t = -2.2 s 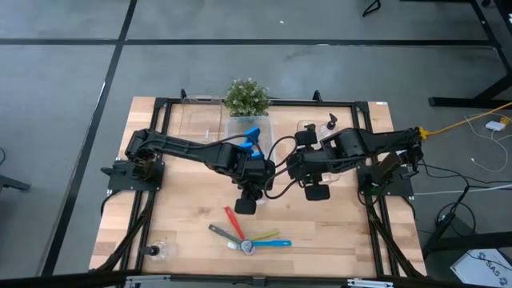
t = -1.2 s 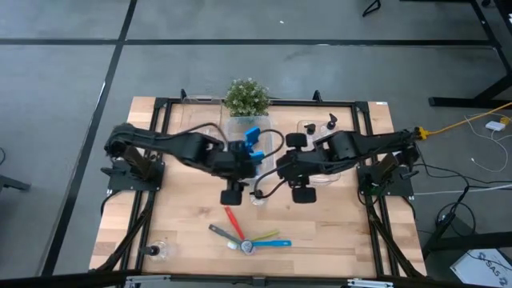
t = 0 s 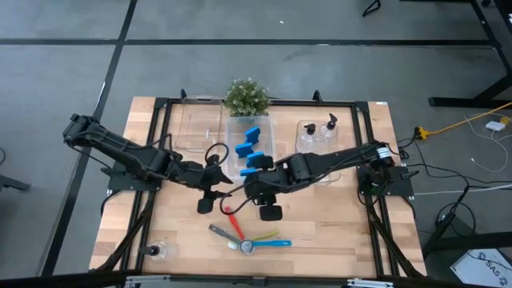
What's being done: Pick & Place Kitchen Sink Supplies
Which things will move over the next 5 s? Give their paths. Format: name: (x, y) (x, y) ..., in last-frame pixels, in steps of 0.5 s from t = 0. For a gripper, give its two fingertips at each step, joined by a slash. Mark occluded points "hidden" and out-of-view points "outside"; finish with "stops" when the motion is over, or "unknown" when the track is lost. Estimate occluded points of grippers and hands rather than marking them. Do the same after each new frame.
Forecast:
clear soap dispenser with black pump: hidden (258, 196) hidden hidden hidden hidden (258, 196) (258, 196) hidden hidden (297, 199)

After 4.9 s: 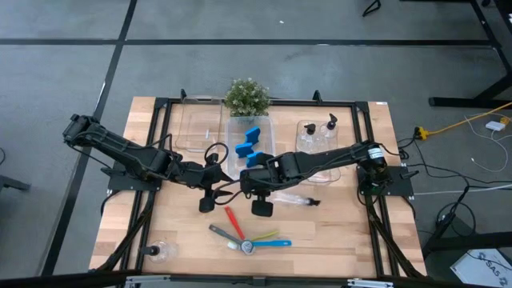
clear soap dispenser with black pump: (294, 199) (310, 196) (307, 197) (304, 199) (301, 201) stops
gray dish brush: (232, 238) (232, 238) (230, 241) (221, 250) (210, 259) hidden hidden hidden hidden hidden hidden
robot's left gripper: (234, 182)/(233, 193) (234, 182)/(233, 193) (235, 184)/(234, 195) (239, 187)/(237, 198) (242, 184)/(239, 196) (243, 184)/(241, 194) (243, 184)/(241, 193) (244, 186)/(242, 196) (248, 189)/(245, 199) stops
robot's right gripper: (253, 187)/(253, 186) (264, 198)/(264, 194) (288, 205)/(287, 201) (309, 206)/(309, 202) (320, 210)/(321, 207) (322, 209)/(323, 206) (318, 210)/(319, 207) (317, 211)/(319, 206) (315, 215)/(318, 200) (313, 210)/(314, 195) (314, 209)/(314, 194)

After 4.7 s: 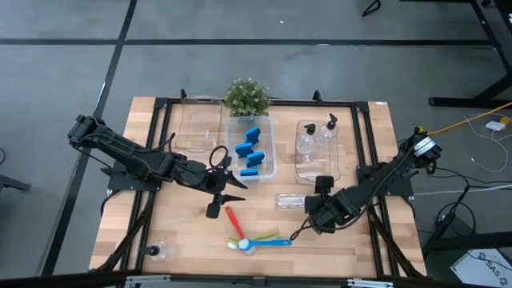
clear soap dispenser with black pump: (301, 201) (301, 203) (300, 204) (294, 209) (286, 207) (279, 205) (272, 204) (265, 207) (261, 207) (258, 202) (256, 199)
robot's left gripper: (248, 189)/(246, 199) (248, 189)/(246, 199) (248, 186)/(246, 196) (248, 189)/(245, 202) (255, 189)/(251, 209) (258, 186)/(256, 203) (257, 191)/(258, 197) (254, 206)/(256, 211) stops
robot's right gripper: (313, 209)/(313, 194) (314, 208)/(315, 194) (310, 210)/(310, 203) (304, 214)/(304, 206) (295, 206)/(294, 198) (291, 200)/(290, 192) (284, 199)/(281, 192) (273, 199)/(270, 193) (265, 191)/(261, 186) (265, 180)/(263, 176) (263, 177)/(260, 172)

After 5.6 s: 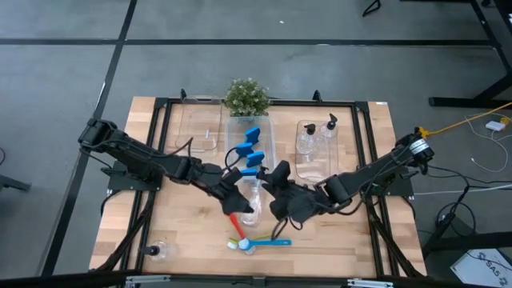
clear soap dispenser with black pump: (254, 198) (256, 193) (255, 187) (254, 182) (254, 181) (255, 180) (257, 179) (263, 175) (266, 174) stops
gray dish brush: hidden hidden hidden hidden hidden hidden (224, 273) (240, 253) stops
robot's left gripper: (252, 204)/(254, 210) (255, 199)/(254, 211) (256, 186)/(256, 201) (256, 178)/(257, 194) (257, 176)/(258, 192) (256, 175)/(258, 191) (256, 175)/(258, 192) (257, 170)/(260, 193) (258, 169)/(261, 192) stops
robot's right gripper: (262, 185)/(260, 177) (276, 207)/(275, 194) (270, 193)/(271, 180) (260, 183)/(261, 167) (250, 180)/(252, 164) (250, 173)/(250, 166) (252, 173)/(253, 167) (268, 167)/(269, 161) stops

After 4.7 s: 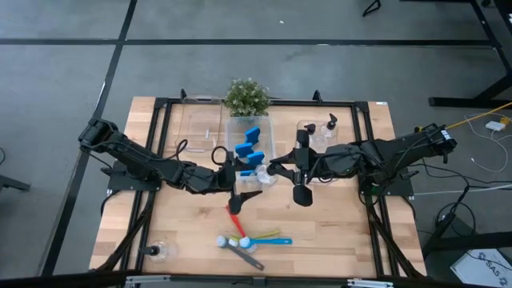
clear soap dispenser with black pump: (266, 174) (269, 174) (291, 164) (313, 154) (327, 149) (324, 151) (323, 152) stops
robot's right gripper: (269, 167)/(270, 160) (270, 167)/(270, 161) (288, 161)/(289, 155) (318, 141)/(321, 136) (330, 137)/(334, 133) (327, 140)/(330, 137) (325, 139)/(329, 136) (322, 139)/(329, 136) (320, 139)/(326, 135) (314, 137)/(319, 133) (306, 142)/(311, 137)

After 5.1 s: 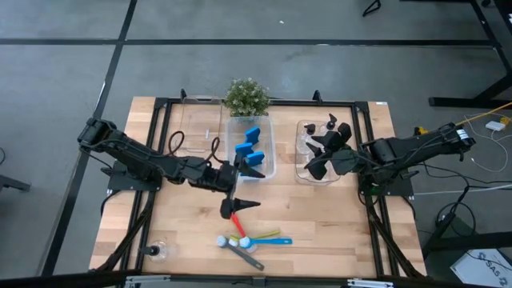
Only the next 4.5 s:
robot's left gripper: (265, 177)/(260, 203) (244, 174)/(245, 204) (219, 201)/(216, 234) (199, 228)/(193, 255) (176, 229)/(175, 253) (154, 235)/(155, 258) (150, 236)/(152, 259) (149, 236)/(151, 258) (150, 240)/(151, 254) (151, 244)/(152, 249)
robot's right gripper: (306, 142)/(311, 137) (306, 144)/(310, 138) (304, 148)/(308, 142) (304, 152)/(308, 146) (302, 154)/(306, 149) stops

